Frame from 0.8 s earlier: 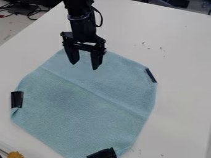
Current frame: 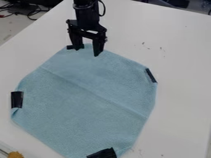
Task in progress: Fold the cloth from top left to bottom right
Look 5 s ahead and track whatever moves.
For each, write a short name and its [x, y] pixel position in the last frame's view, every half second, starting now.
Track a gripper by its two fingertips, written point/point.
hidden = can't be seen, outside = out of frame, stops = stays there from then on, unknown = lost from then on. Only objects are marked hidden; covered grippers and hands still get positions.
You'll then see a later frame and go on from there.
light blue cloth: [86, 101] [86, 101] [86, 101] [86, 100] [85, 99] [85, 98] [84, 96] [83, 91] [85, 96] [86, 100] [87, 103]
black robot gripper: [77, 50]/[96, 56] [69, 44]/[85, 50] [68, 40]/[83, 47] [68, 42]/[80, 48] [68, 44]/[78, 49] [73, 46]/[77, 48] [74, 45]/[77, 47] [77, 35]/[80, 37] [86, 48]/[90, 50] [95, 62]/[100, 64] [94, 72]/[104, 76]

